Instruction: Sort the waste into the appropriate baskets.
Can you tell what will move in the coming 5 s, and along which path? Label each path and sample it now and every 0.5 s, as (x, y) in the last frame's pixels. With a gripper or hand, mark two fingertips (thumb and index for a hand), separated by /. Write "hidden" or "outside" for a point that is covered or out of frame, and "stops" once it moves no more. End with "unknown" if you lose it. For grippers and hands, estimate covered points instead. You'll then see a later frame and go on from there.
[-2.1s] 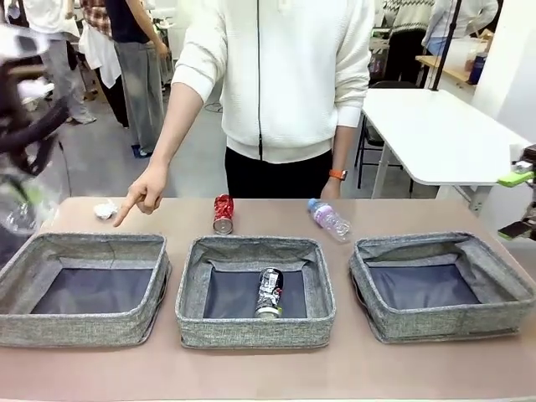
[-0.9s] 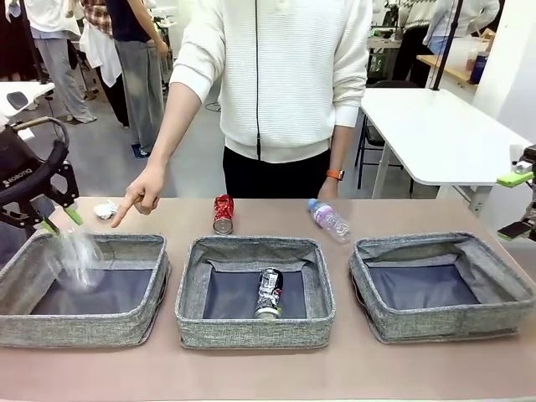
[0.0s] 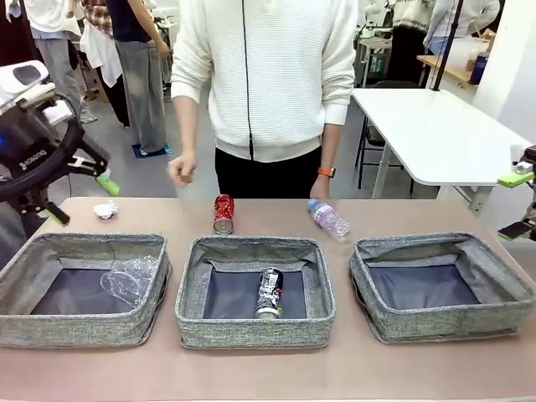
hand on the left: (178, 181)/(175, 176) (206, 199)/(200, 208) (204, 200)/(198, 209) (206, 199)/(199, 208) (215, 188)/(209, 200) (226, 173)/(220, 191) (235, 162)/(229, 183) stops
hand on the right: (311, 199)/(316, 208) (300, 199)/(305, 207) (302, 201)/(307, 209) (304, 200)/(309, 209) (307, 200)/(312, 209) (310, 201)/(315, 209) (313, 201)/(318, 209) stops
robot's left gripper: (111, 196)/(66, 223) (27, 107)/(33, 165) (3, 175)/(9, 231) outside/(6, 218) outside/(5, 219) outside/(5, 219) outside/(5, 219) outside (127, 160)/(89, 196) (226, 199)/(187, 215) (220, 197)/(181, 206)

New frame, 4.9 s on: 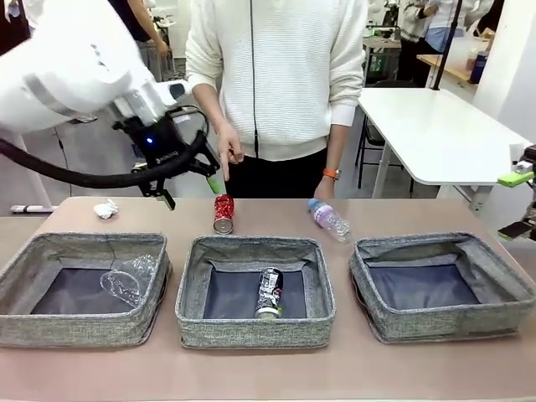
crushed red can: (223, 214) (223, 214) (223, 214) (222, 215) (222, 215) (226, 213) (247, 202) (268, 191) (246, 181) (249, 168) (271, 129)
hand on the left: (234, 160)/(226, 181) (234, 160)/(228, 182) (235, 160)/(229, 182) (235, 160)/(229, 182) (235, 161)/(229, 182) (235, 162)/(228, 183) (231, 169)/(227, 186) (228, 176)/(226, 188) (209, 193)/(205, 202) (205, 199)/(198, 208) (207, 199)/(201, 208)
hand on the right: (315, 201)/(320, 209) (316, 201)/(321, 209) (316, 201)/(321, 209) (316, 201)/(321, 209) (316, 201)/(321, 209) (315, 201)/(320, 209) (312, 201)/(317, 209) (309, 201)/(314, 209) stops
robot's left gripper: (217, 194)/(177, 208) (229, 194)/(195, 193) (239, 209)/(207, 210) (239, 218)/(208, 220) (228, 222)/(222, 223) (230, 221)/(220, 222) (230, 221)/(221, 222) (276, 196)/(266, 199) (245, 186)/(234, 193) (263, 172)/(252, 178) (285, 131)/(270, 137)

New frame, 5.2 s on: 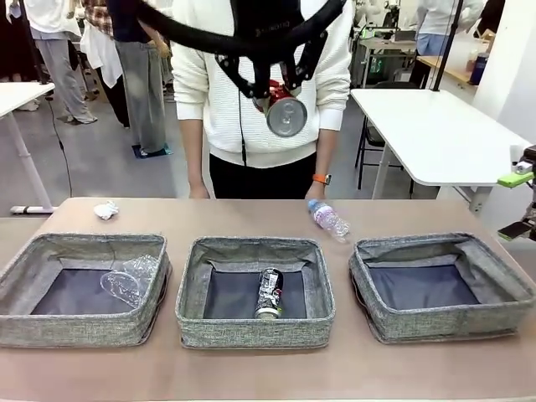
crushed red can: (280, 108) (272, 104) (255, 84) (246, 73) (245, 75) (245, 75) (245, 75) (245, 75) (246, 81) (247, 90) (246, 216)
hand on the left: (208, 199)/(201, 208) (235, 199)/(229, 207) (229, 197)/(224, 206) (222, 196)/(216, 205) (221, 195)/(215, 204) (234, 181)/(235, 190) (252, 172)/(256, 187) (252, 184)/(251, 207) (251, 191)/(246, 216) stops
hand on the right: (306, 203)/(311, 212) (327, 203)/(332, 212) (321, 203)/(326, 211) (312, 202)/(317, 211) (310, 202)/(315, 210) (310, 201)/(315, 209) (313, 202)/(318, 210) (318, 202)/(323, 211) stops
robot's left gripper: (290, 113)/(273, 119) (282, 110)/(265, 114) (253, 84)/(235, 87) (257, 80)/(239, 83) (256, 82)/(238, 85) (256, 82)/(238, 84) (256, 82)/(238, 84) (256, 82)/(238, 84) (256, 82)/(238, 84) (257, 96)/(239, 98) (254, 234)/(239, 235)

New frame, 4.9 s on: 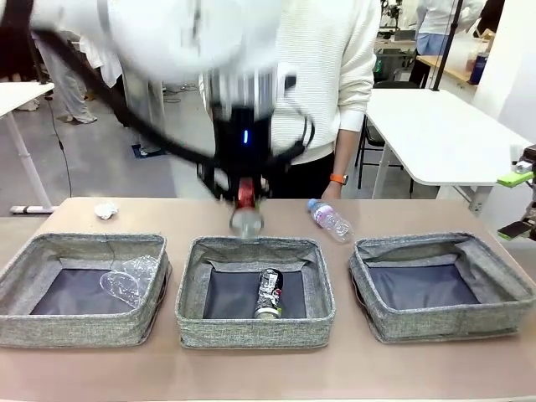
crushed red can: (246, 209) (244, 245) (247, 297) (224, 297) stops
hand on the left: (250, 192)/(244, 218) (250, 192)/(244, 218) (248, 191)/(242, 216) (234, 190)/(229, 209) (220, 196)/(213, 207) (205, 198)/(199, 207) (210, 198)/(204, 207) (224, 198)/(218, 206) (229, 197)/(223, 205) (225, 196)/(218, 203) (190, 174)/(183, 181)
hand on the right: (321, 203)/(326, 212) (321, 203)/(326, 212) (320, 203)/(325, 212) (314, 202)/(320, 211) (307, 201)/(312, 210) (306, 201)/(311, 209) (308, 202)/(313, 210) (315, 203)/(320, 211) (317, 202)/(322, 210) (311, 197)/(316, 206) (308, 196)/(314, 205)
robot's left gripper: (257, 209)/(241, 210) (255, 248)/(239, 250) (263, 238)/(230, 242) (275, 232)/(227, 239) (288, 152)/(247, 177) (129, 130)/(133, 180) (28, 126)/(47, 183) (43, 121)/(57, 177) stops

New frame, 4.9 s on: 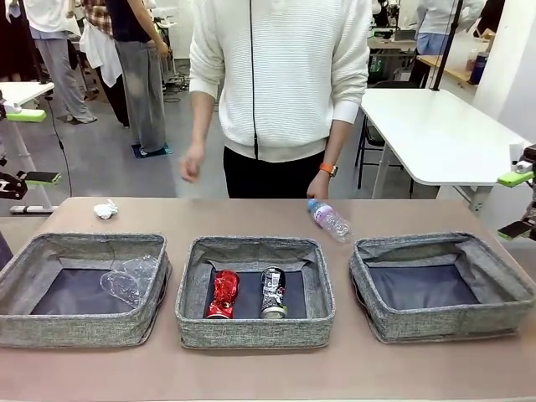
hand on the left: (194, 174)/(188, 181) (175, 171)/(162, 182) (156, 168)/(137, 183) (145, 167)/(122, 183) (146, 167)/(122, 183) (146, 167)/(122, 184) (146, 168)/(122, 185) (147, 169)/(122, 186) (147, 169)/(123, 187) stops
hand on the right: (307, 196)/(313, 205) (310, 197)/(315, 206) (312, 199)/(318, 207) (315, 200)/(320, 208) stops
robot's left gripper: (41, 121)/(56, 176) (41, 121)/(56, 176) (41, 121)/(56, 176) (89, 134)/(81, 180) (115, 157)/(81, 179) (63, 183)/(15, 194) (86, 187)/(42, 192) (82, 195)/(44, 192) (107, 190)/(74, 191) (118, 204)/(88, 206) (126, 210)/(97, 211)

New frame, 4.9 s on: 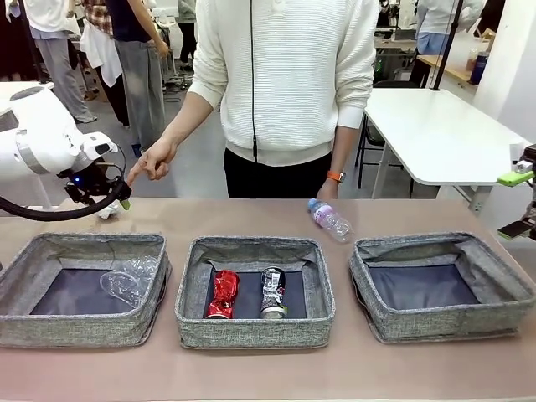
crumpled white paper: (106, 209) (108, 206) (107, 209) (106, 210) (101, 210) (85, 203) (66, 189) (48, 167) (104, 160) (204, 122) (237, 85)
hand on the left: (147, 171)/(126, 188) (148, 172)/(127, 190) (148, 172)/(127, 191) (148, 173)/(128, 191) (148, 173)/(128, 192) (148, 173)/(129, 191) (162, 179)/(146, 194) (206, 196)/(199, 205) (210, 198)/(203, 207) (213, 198)/(206, 207) (221, 198)/(215, 207)
hand on the right: (317, 202)/(322, 210) (317, 202)/(322, 210) (316, 201)/(321, 210) (315, 201)/(320, 209) (314, 200)/(319, 209) (308, 200)/(313, 209) (303, 200)/(308, 209) (304, 202)/(309, 210) (306, 202)/(311, 211) (309, 202)/(314, 211) (315, 203)/(320, 211)
robot's left gripper: (126, 209)/(97, 210) (126, 210)/(96, 211) (125, 212)/(94, 214) (117, 215)/(94, 215) (109, 217)/(101, 217) (107, 217)/(102, 217) (69, 196)/(63, 196) (57, 162)/(51, 165) (92, 173)/(86, 175) (238, 136)/(230, 137) (238, 90)/(229, 91)

